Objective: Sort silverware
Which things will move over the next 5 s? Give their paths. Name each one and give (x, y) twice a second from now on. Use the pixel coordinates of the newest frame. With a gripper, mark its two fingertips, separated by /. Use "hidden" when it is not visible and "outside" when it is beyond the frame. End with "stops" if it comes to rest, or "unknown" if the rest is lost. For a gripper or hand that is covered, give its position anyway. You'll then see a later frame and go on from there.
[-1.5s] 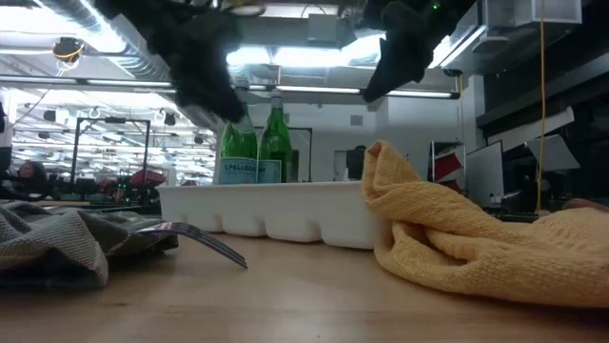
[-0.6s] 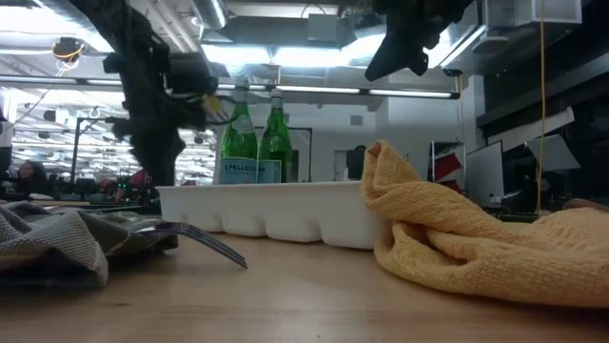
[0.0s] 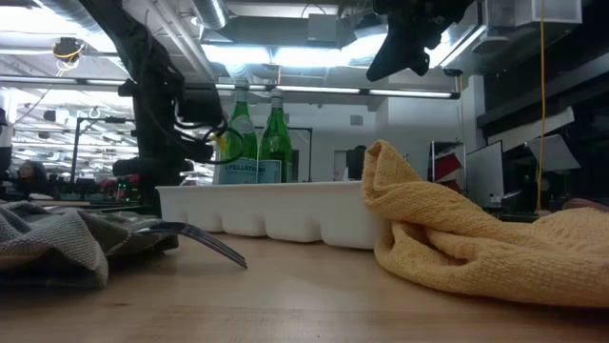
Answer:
silver spoon: hidden hidden hidden (174, 147) (256, 109) (329, 140) hidden hidden hidden hidden hidden
robot's left gripper: (168, 220)/(163, 222) (161, 226)/(161, 226) (167, 210)/(167, 210) (191, 158)/(192, 158) (287, 83)/(287, 82) (344, 133)/(344, 133) (353, 170)/(355, 166) (350, 155)/(354, 143) (336, 115)/(338, 103) (315, 135)/(317, 125) (316, 134)/(317, 125)
robot's right gripper: (369, 78)/(369, 79) (369, 78)/(369, 79) (369, 78)/(369, 79) (375, 84)/(375, 85) (439, 109)/(441, 111) (464, 106)/(466, 108) (485, 97)/(487, 99) (515, 86)/(518, 88) (538, 139)/(542, 140) (541, 191)/(545, 192) (559, 209)/(565, 210)

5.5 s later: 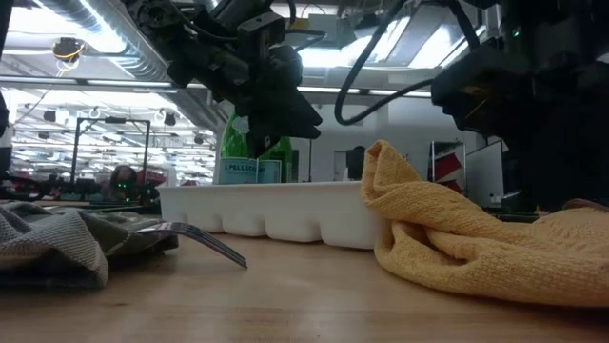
iridescent fork: hidden hidden hidden hidden hidden hidden hidden hidden (527, 150) (440, 110) (385, 126)
robot's left gripper: (316, 135)/(317, 125) (316, 134)/(317, 125) (316, 134)/(317, 125) (316, 134)/(317, 125) (316, 134)/(317, 125) (316, 134)/(317, 124) (316, 134)/(317, 125) (316, 134)/(317, 124) (320, 123)/(321, 113) (285, 78)/(284, 69) (217, 67)/(217, 56)
robot's right gripper: (554, 215)/(582, 218) (562, 230)/(578, 231) (580, 239)/(581, 239) (554, 209)/(554, 209) (547, 191)/(556, 192) (538, 208)/(561, 210) (566, 243)/(580, 244) (567, 235)/(568, 235) (563, 156)/(563, 156) (442, 114)/(442, 114) (376, 130)/(376, 130)

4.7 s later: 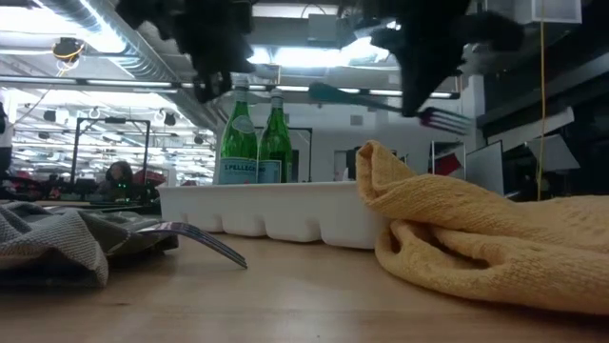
iridescent fork: (394, 108) (378, 138) (363, 169) hidden hidden hidden hidden hidden hidden hidden hidden
iridescent knife: hidden hidden hidden hidden hidden hidden hidden hidden (29, 186) (73, 146) (186, 132)
robot's left gripper: (251, 70)/(251, 60) (192, 73)/(192, 61) (151, 80)/(151, 68) (76, 70)/(75, 56) (42, 97)/(38, 86) outside outside outside outside (10, 164)/(5, 159) (197, 138)/(199, 132)
robot's right gripper: (408, 117)/(408, 117) (368, 144)/(368, 144) (362, 177)/(362, 177) (359, 183)/(349, 178) (348, 170)/(341, 165) (311, 119)/(309, 118) (294, 87)/(293, 87) (294, 87)/(293, 87) (294, 87)/(294, 87) (302, 94)/(301, 94) (335, 114)/(334, 113)

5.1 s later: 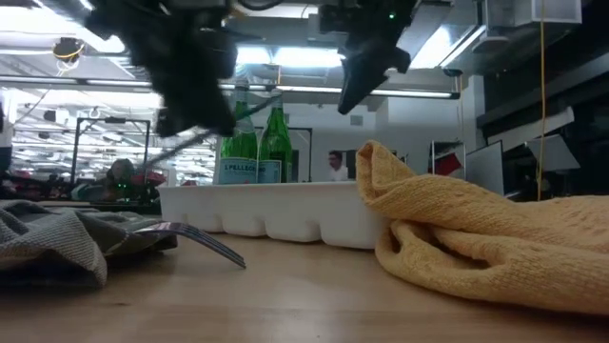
iridescent knife: (211, 131) (235, 155) (259, 178) hidden hidden hidden hidden hidden hidden hidden hidden
iridescent fork: hidden hidden hidden hidden hidden hidden (466, 188) (428, 156) (378, 110) (357, 112) hidden
robot's left gripper: (227, 134)/(229, 129) (270, 128)/(272, 124) (267, 178)/(270, 175) (260, 200)/(265, 196) (259, 202)/(267, 195) (259, 201)/(267, 195) (264, 182)/(271, 174) (254, 137)/(259, 125) (187, 123)/(191, 109) (175, 122)/(177, 108) (174, 122)/(177, 108)
robot's right gripper: (342, 113)/(341, 111) (370, 109)/(370, 108) (421, 123)/(422, 122) (447, 160)/(450, 159) (478, 210)/(481, 209) (474, 228)/(477, 226) (476, 212)/(476, 212) (437, 160)/(437, 160) (377, 122)/(377, 122) (368, 114)/(366, 114) (359, 179)/(357, 179)

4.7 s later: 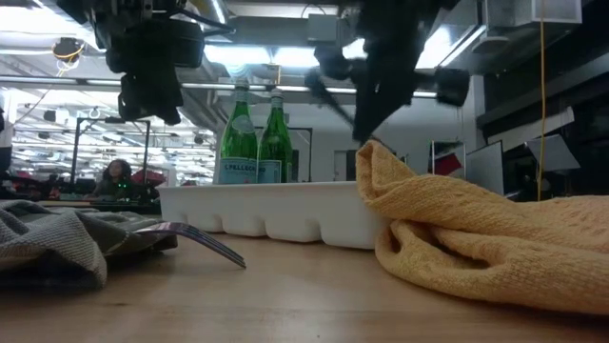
iridescent spoon: hidden hidden hidden hidden hidden hidden (35, 200) (60, 159) (185, 97) (293, 121) (333, 164)
robot's left gripper: (176, 122)/(178, 107) (171, 120)/(172, 104) (45, 128)/(50, 112) (9, 188)/(20, 182) (20, 227)/(30, 225) (22, 225)/(25, 224) (32, 206)/(32, 206) (68, 167)/(68, 167) (228, 86)/(228, 86) (301, 97)/(301, 97) (340, 145)/(340, 145)
robot's right gripper: (359, 139)/(358, 138) (360, 198)/(359, 197) (360, 204)/(349, 200) (352, 193)/(341, 188) (350, 193)/(340, 187) (350, 191)/(340, 185) (351, 191)/(341, 186) (342, 170)/(333, 165) (356, 126)/(348, 124) (416, 119)/(413, 120) (438, 127)/(436, 128)

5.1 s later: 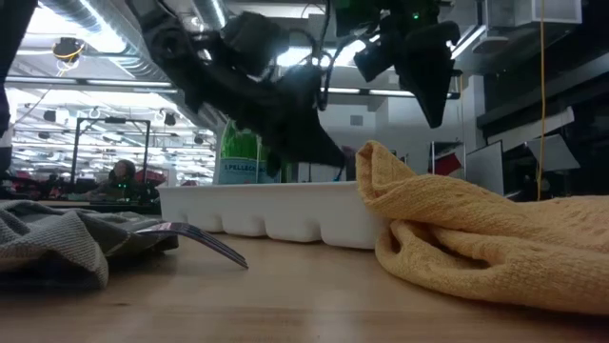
robot's left gripper: (344, 161)/(344, 161) (347, 186)/(348, 185) (343, 186)/(349, 177) (327, 128)/(331, 118) (313, 134)/(317, 125) (313, 134)/(317, 125) (313, 134)/(316, 125) (311, 136)/(314, 127) (311, 136)/(314, 127) (308, 131)/(312, 122) (225, 99)/(228, 85)
robot's right gripper: (438, 126)/(436, 127) (441, 123)/(439, 126) (446, 86)/(447, 90) (490, 91)/(495, 93) (593, 164)/(603, 164) outside outside outside outside (591, 132)/(590, 132) (409, 117)/(409, 117)

